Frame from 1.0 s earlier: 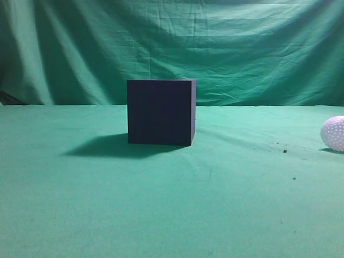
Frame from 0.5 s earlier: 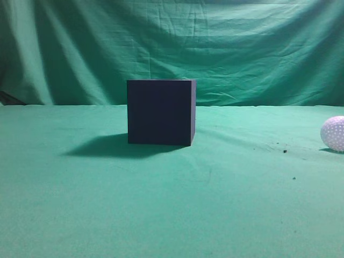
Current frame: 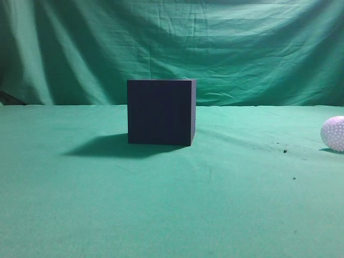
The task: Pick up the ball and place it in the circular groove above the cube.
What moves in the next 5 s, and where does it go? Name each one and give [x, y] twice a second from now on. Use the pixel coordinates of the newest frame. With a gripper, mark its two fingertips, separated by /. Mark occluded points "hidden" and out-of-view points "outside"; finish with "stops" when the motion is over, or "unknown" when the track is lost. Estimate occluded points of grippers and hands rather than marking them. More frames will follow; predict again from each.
white dimpled ball: [338, 134] [338, 134] [338, 134] [338, 134] [338, 134] [338, 134] [331, 127] [243, 44] [182, 44] [166, 64] [165, 71]
robot's right gripper: outside outside outside outside outside [320, 131]/outside [321, 142]/[339, 138] [247, 44]/[265, 46] [148, 52]/[167, 53] [153, 76]/[169, 73] [152, 64]/[174, 62]

